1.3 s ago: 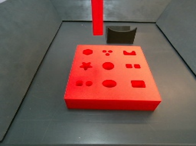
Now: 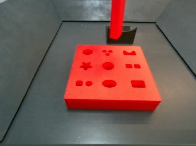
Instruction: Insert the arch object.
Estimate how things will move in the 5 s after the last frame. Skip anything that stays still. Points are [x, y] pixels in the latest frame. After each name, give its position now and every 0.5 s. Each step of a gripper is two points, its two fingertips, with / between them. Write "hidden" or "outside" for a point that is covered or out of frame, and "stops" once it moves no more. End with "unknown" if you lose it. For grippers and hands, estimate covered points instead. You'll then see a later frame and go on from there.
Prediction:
red arch peg: [118, 14] [126, 17] [135, 20] [143, 18] [147, 18] [148, 20] [145, 21] [142, 23] [140, 25] [137, 28] [135, 32]
robot gripper: outside outside [144, 4]/[133, 2] [152, 3]/[142, 0] [154, 3]/[148, 0] [154, 6]/[150, 3] [150, 9]/[146, 5] [148, 12]/[144, 8] [145, 15]/[142, 11] [143, 19]/[140, 14] [140, 24]/[138, 19]

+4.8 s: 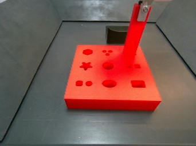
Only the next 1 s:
red arch peg: [136, 30] [134, 36] [133, 41]
robot gripper: [141, 21]/[138, 16] [139, 28]/[137, 23] [137, 35]/[135, 30]

